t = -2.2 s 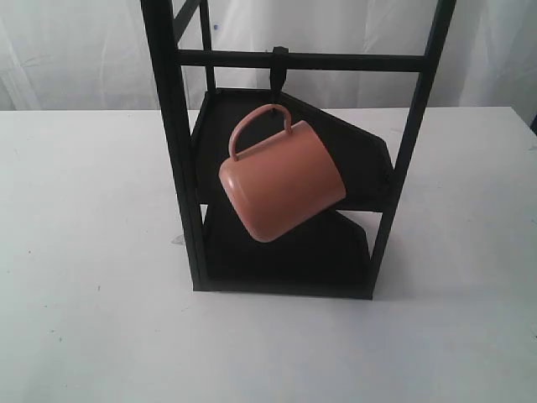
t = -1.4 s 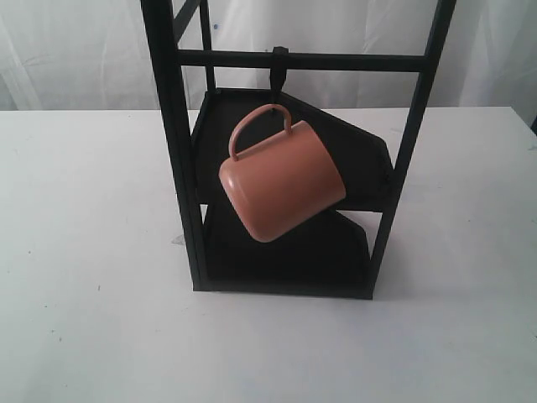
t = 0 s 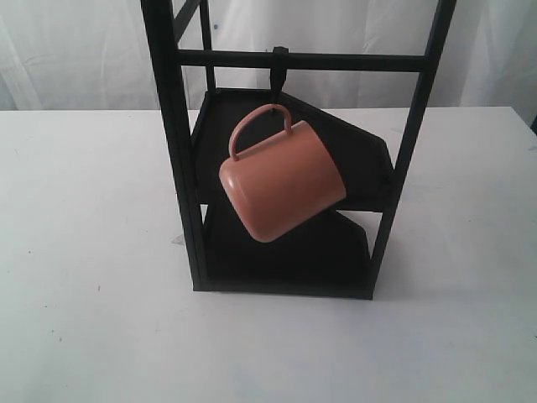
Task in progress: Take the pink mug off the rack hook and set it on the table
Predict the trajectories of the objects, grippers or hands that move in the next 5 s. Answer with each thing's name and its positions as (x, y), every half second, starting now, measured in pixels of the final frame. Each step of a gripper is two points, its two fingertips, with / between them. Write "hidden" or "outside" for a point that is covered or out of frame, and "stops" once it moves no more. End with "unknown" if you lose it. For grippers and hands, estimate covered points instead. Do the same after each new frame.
pink mug: (281, 177) (281, 177) (281, 177) (281, 177) (281, 177) (281, 177) (281, 177) (270, 181) (273, 181) stops
robot's right gripper: outside outside (354, 301)/(354, 301) (320, 243)/(320, 243) (353, 168)/(353, 168) (321, 163)/(346, 146) (308, 177)/(336, 154) (286, 209)/(305, 175) (281, 202)/(297, 177) (284, 196)/(292, 184) (283, 197)/(285, 194)

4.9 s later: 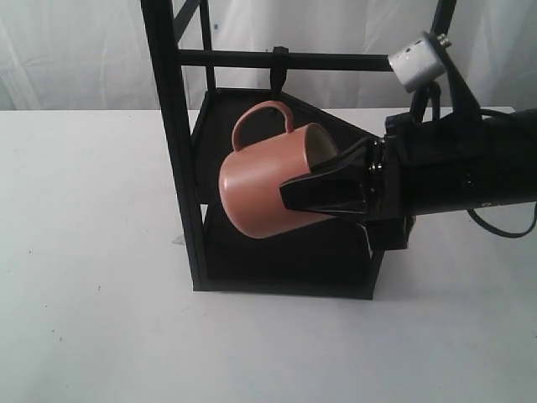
pink mug: (278, 176) (259, 184) (195, 310) (209, 391) (218, 386) (219, 365) (214, 341) (190, 316) (195, 321) (200, 319) (202, 321)
robot's right gripper: (285, 194)/(287, 191) (272, 201)/(273, 198) (202, 304)/(202, 298) outside outside (188, 359)/(192, 353) (181, 363)/(185, 358) (155, 335)/(159, 331) (166, 348)/(170, 344) (171, 347)/(175, 342) (169, 350)/(178, 339)

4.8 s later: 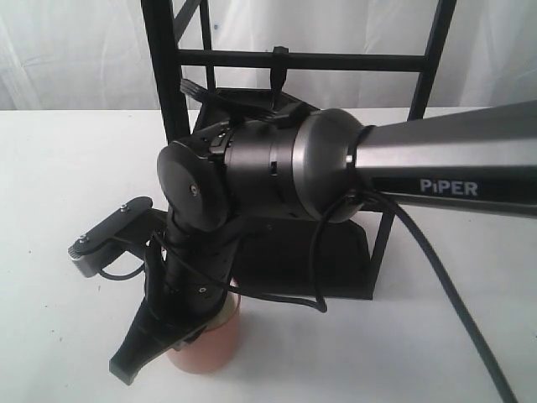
robot's right gripper: (171, 347)/(175, 342) (166, 343)/(177, 330) (235, 377)/(240, 369) (461, 347)/(461, 347) outside (493, 244)/(493, 244) outside outside outside outside outside

